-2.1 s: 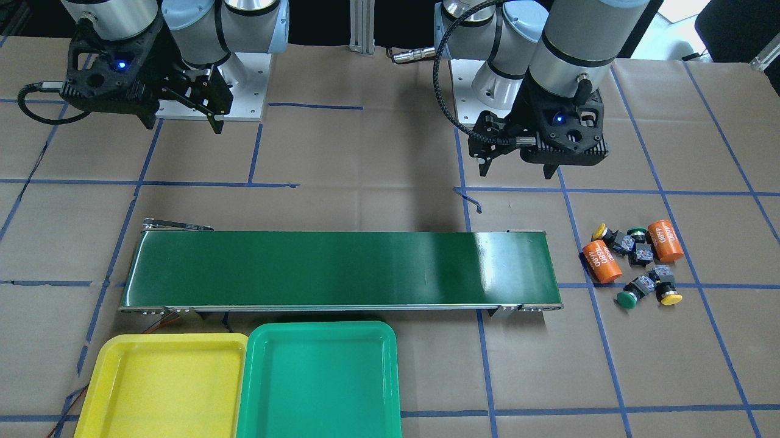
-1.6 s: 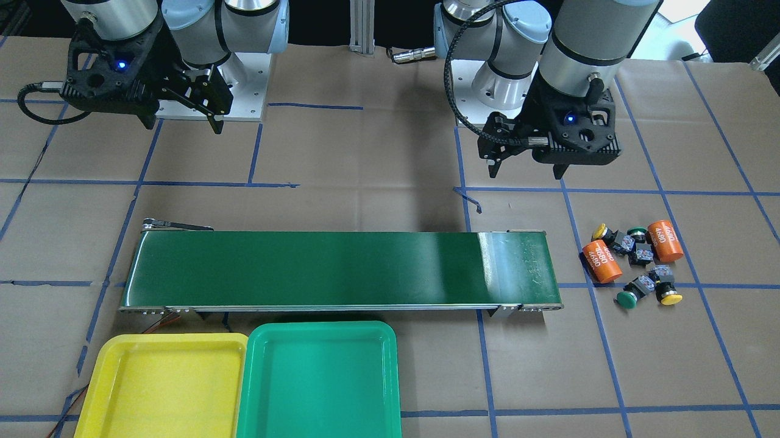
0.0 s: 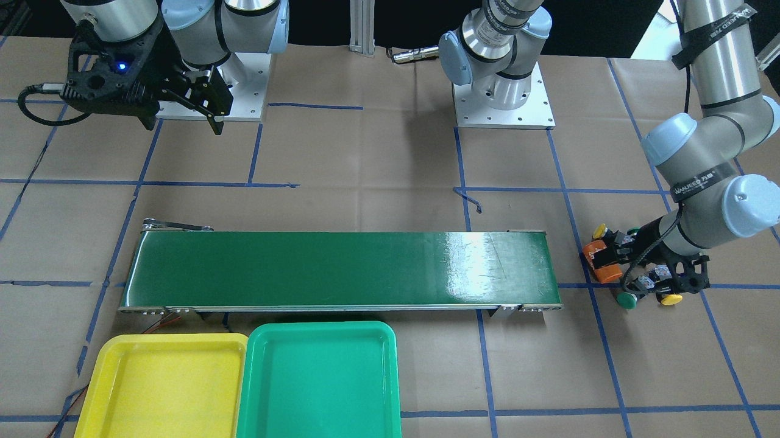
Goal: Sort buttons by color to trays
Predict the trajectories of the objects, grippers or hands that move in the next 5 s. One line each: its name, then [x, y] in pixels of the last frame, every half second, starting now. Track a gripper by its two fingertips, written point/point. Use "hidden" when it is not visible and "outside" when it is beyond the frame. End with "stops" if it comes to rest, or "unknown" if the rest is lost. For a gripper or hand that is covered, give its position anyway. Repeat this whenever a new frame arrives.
orange cylinder: [601, 260] [605, 262] [609, 264] [568, 264] [523, 264] [499, 265] [480, 266] [457, 264] [433, 260] [407, 259] [379, 259]
robot's left gripper: [630, 258]/[594, 264] [606, 266]/[583, 270] [611, 270]/[591, 272] [580, 279]/[558, 268] [527, 279]/[516, 257] [493, 273]/[491, 250] [491, 275]/[490, 247] [528, 284]/[519, 240] [617, 276]/[591, 235] [679, 260]/[642, 229] [700, 255]/[660, 238]
robot's right gripper: [218, 131]/[156, 126] [218, 131]/[156, 126] [218, 131]/[156, 126] [218, 131]/[156, 126] [223, 131]/[161, 129] [233, 127]/[176, 146] [226, 135]/[192, 179] [249, 150]/[234, 197] [257, 173]/[252, 217] stops

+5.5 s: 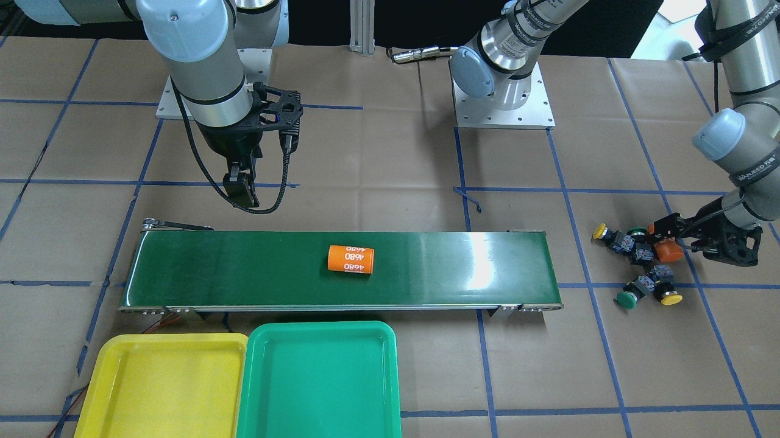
orange cylinder: [350, 259] [323, 259] [296, 259] [269, 259] [242, 259] [214, 259] [186, 260] [152, 263] [117, 267] [82, 270] [83, 264]
orange cylinder: [665, 240] [654, 245] [643, 249] [622, 254] [568, 257] [514, 260] [464, 263] [439, 262] [415, 260] [390, 259] [365, 259]
robot's left gripper: [687, 249]/[651, 241] [673, 248]/[650, 242] [686, 245]/[665, 236] [610, 265]/[589, 247] [517, 281]/[507, 257] [485, 280]/[480, 256] [473, 275]/[467, 245] [515, 278]/[500, 235] [591, 265]/[567, 224] [647, 280]/[614, 245] [658, 295]/[624, 264]

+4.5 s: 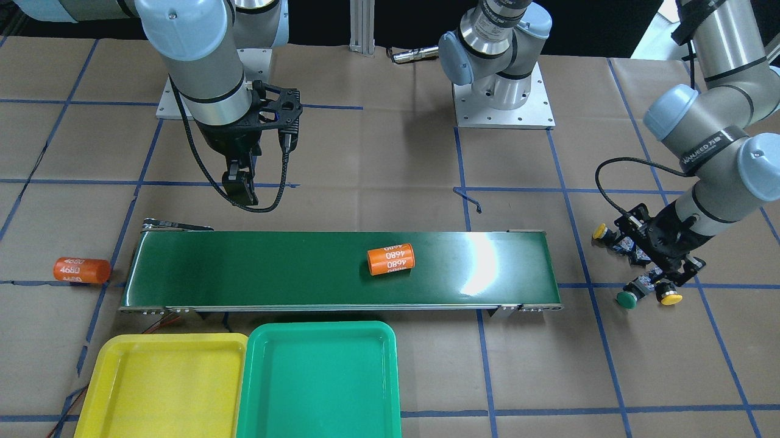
orange cylinder: [82, 270] [83, 264] [84, 257] [87, 249] [89, 245] stops
orange cylinder: [390, 259] [365, 259] [340, 259] [313, 259] [287, 259] [262, 258] [235, 258] [207, 258] [181, 257] [151, 260] [118, 265]
green push button: [635, 291] [635, 291] [635, 291] [632, 291] [578, 277] [505, 261] [475, 259] [455, 260] [433, 260] [408, 260] [382, 260]
robot's left gripper: [647, 280]/[614, 245] [658, 295]/[624, 264] [650, 299]/[622, 275] [644, 297]/[629, 283] [576, 285]/[565, 266] [509, 269]/[505, 250] [521, 274]/[513, 241] [593, 268]/[582, 227] [624, 250]/[618, 211] [615, 248]/[614, 212] [608, 253]/[608, 219]
robot's right gripper: [257, 157]/[253, 202] [257, 157]/[253, 202] [257, 157]/[253, 202] [257, 157]/[253, 202] [257, 157]/[253, 202] [257, 157]/[253, 202] [258, 157]/[254, 202] [259, 156]/[254, 202] [275, 168]/[269, 212] [316, 204]/[313, 247] [369, 229]/[366, 272]

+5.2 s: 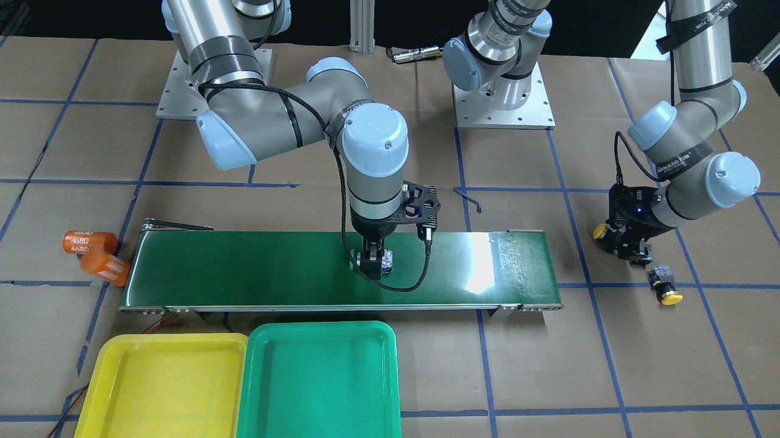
orange cylinder: [105, 266] [90, 273] [74, 279] stops
green push button: [372, 260] [345, 260] [319, 260] [307, 277] [301, 301] [312, 350] [322, 393] stops
yellow push button: [613, 237] [611, 236] [609, 235] [561, 245] [514, 254] [489, 258] [463, 262] [438, 262] [413, 261] [388, 261] [362, 262]
green push button: [640, 246] [640, 246] [640, 246] [640, 246] [640, 246] [640, 246] [640, 246] [640, 246] [643, 247] [648, 247] [614, 255]
robot's left gripper: [608, 252]/[607, 224] [613, 248]/[611, 230] [610, 248]/[602, 229] [565, 255]/[556, 236] [516, 266]/[509, 247] [542, 277]/[524, 237] [638, 268]/[601, 235] [671, 263]/[631, 246] [659, 259]/[629, 250] [650, 254]/[634, 250] [630, 261]/[612, 251]
robot's right gripper: [373, 230]/[371, 273] [343, 234]/[340, 275] [323, 247]/[319, 275] [299, 259]/[295, 278] [303, 299]/[300, 320] [320, 363]/[318, 386] [315, 353]/[314, 396] [318, 273]/[316, 324] [361, 234]/[356, 280] [381, 227]/[377, 271] [365, 239]/[366, 281]

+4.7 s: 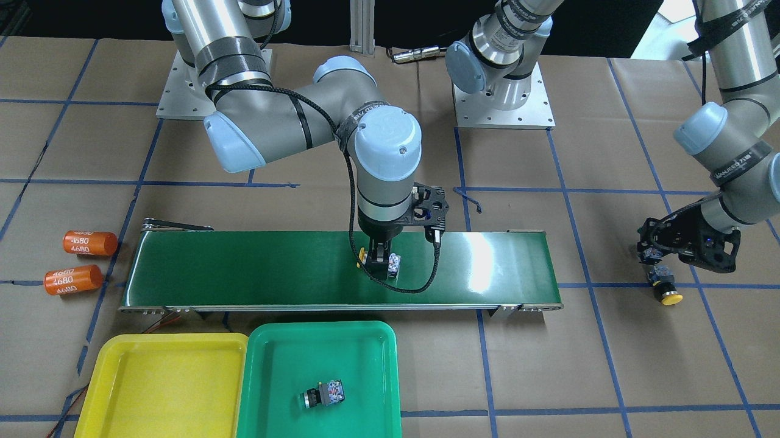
yellow push button: [379, 262] [352, 263] [307, 278] [261, 294] [199, 348] [166, 380] stops
green push button: [651, 247] [593, 260] [547, 261] [501, 262] [474, 265] [448, 266] [422, 266] [396, 266] [370, 266] [344, 266] [318, 265]
yellow push button: [664, 285] [664, 285] [664, 285] [664, 285] [664, 285] [664, 285] [664, 285] [664, 285] [662, 284] [603, 265] [545, 254]
robot's left gripper: [652, 254]/[636, 249] [599, 268]/[583, 255] [517, 272]/[510, 253] [495, 273]/[491, 252] [525, 282]/[512, 239] [625, 280]/[591, 242] [691, 288]/[649, 266] [683, 289]/[645, 280] [665, 286]/[645, 281] [631, 269]/[614, 261] [533, 250]/[520, 234]
robot's right gripper: [379, 230]/[377, 273] [355, 243]/[354, 284] [330, 260]/[328, 282] [274, 282]/[272, 304] [195, 350]/[194, 374] [161, 369]/[159, 400] [165, 340]/[157, 396] [253, 280]/[242, 332] [320, 231]/[313, 276] [337, 232]/[333, 274] [317, 242]/[318, 283]

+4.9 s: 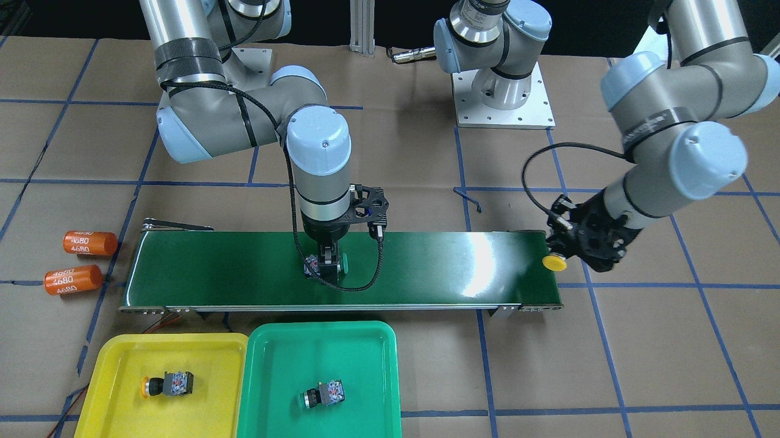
green push button: [325, 265] [301, 265] [287, 297] [279, 349] [272, 401] [287, 399] [305, 386] [307, 365] stops
yellow push button: [562, 252] [507, 259] [468, 262] [441, 262] [414, 262] [388, 262] [363, 262] [338, 262] [312, 262] [285, 262] [256, 262]
robot's left gripper: [562, 254]/[547, 240] [500, 260]/[494, 242] [468, 269]/[467, 248] [468, 272]/[458, 229] [492, 228]/[456, 194] [510, 182]/[458, 164] [526, 150]/[469, 142] [535, 145]/[477, 140] [536, 150]/[478, 145] [533, 158]/[475, 152] [534, 157]/[476, 151]
robot's right gripper: [328, 241]/[328, 281] [294, 245]/[293, 285] [276, 265]/[275, 283] [256, 298]/[253, 319] [264, 393]/[262, 419] [301, 396]/[300, 421] [305, 356]/[302, 387] [290, 318]/[281, 373] [279, 236]/[270, 287] [280, 234]/[274, 277] [262, 240]/[258, 281]

